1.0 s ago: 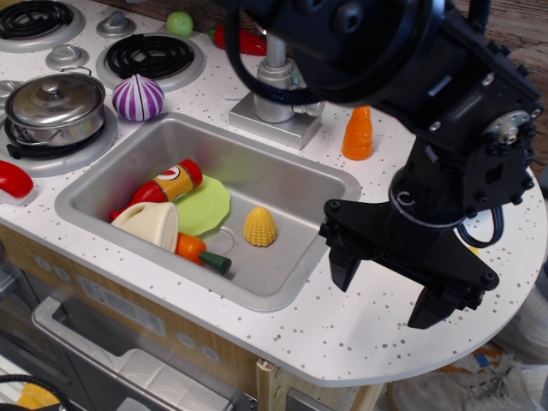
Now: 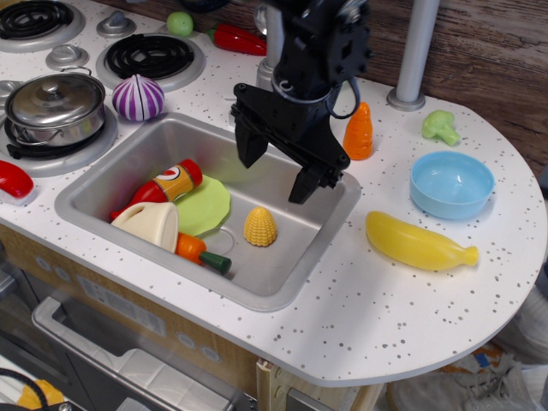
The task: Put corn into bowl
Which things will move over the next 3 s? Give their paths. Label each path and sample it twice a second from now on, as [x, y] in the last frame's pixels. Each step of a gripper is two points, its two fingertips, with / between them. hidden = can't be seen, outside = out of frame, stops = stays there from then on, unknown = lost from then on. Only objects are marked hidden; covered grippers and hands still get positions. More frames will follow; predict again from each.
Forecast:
yellow toy corn: [259, 227] [258, 227] [256, 227] [255, 227] [312, 178] [384, 132] [458, 148]
black robot gripper: [247, 165]/[296, 201] [244, 183]/[286, 213] [241, 200]/[275, 225] [238, 217]/[265, 237] [294, 173]/[326, 191] [364, 128]/[405, 146] [432, 148]/[479, 163]

